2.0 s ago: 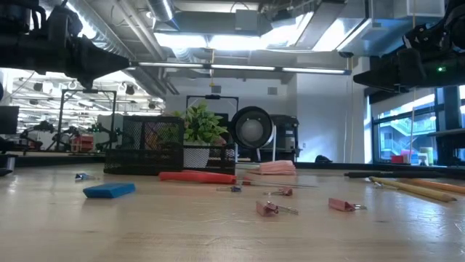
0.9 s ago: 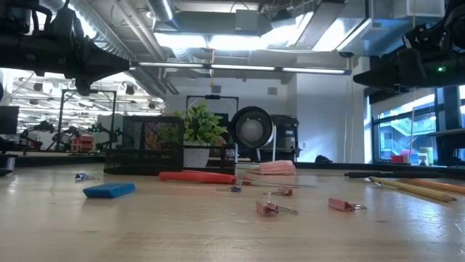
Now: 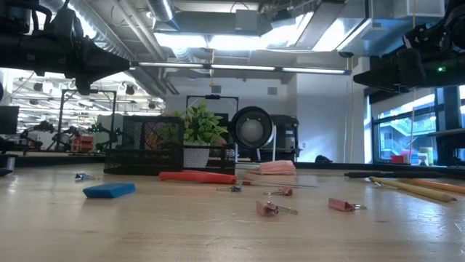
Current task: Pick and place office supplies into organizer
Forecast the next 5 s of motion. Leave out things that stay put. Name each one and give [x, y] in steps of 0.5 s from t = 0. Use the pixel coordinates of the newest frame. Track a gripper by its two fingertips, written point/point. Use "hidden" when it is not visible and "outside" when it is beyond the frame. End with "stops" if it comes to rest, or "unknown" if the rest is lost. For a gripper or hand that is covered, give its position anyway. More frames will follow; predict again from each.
robot's left gripper: [127, 65]/[127, 63] [128, 68]/[127, 60] [128, 58]/[126, 44] [121, 8]/outside [119, 35]/[121, 19] outside outside outside outside outside outside

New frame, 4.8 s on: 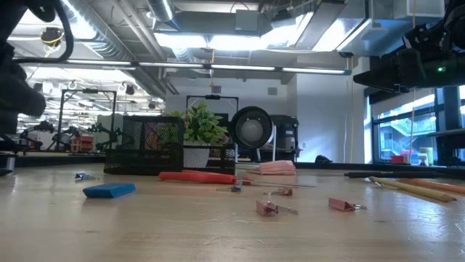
black pen: [2, 172] [2, 172] [2, 172] [2, 172] [4, 170] [29, 147] [88, 97] [147, 47] [168, 35] [173, 33] [174, 32]
robot's left gripper: outside outside outside outside outside [64, 19]/[73, 11] [146, 22]/[151, 16] [174, 21]/[176, 16] [174, 13]/[176, 7] stops

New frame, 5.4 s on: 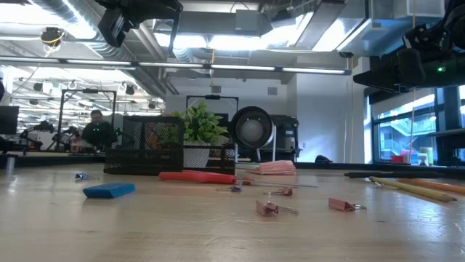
black pen: [174, 31] [177, 19] [141, 66] [103, 102] [70, 140] [56, 155] [56, 155] [56, 155] [57, 159] [59, 164] [59, 164]
robot's left gripper: [168, 9]/[170, 1] [121, 66]/[125, 58] [63, 116]/[68, 110] [32, 155]/[38, 150] [20, 161]/[27, 157] stops

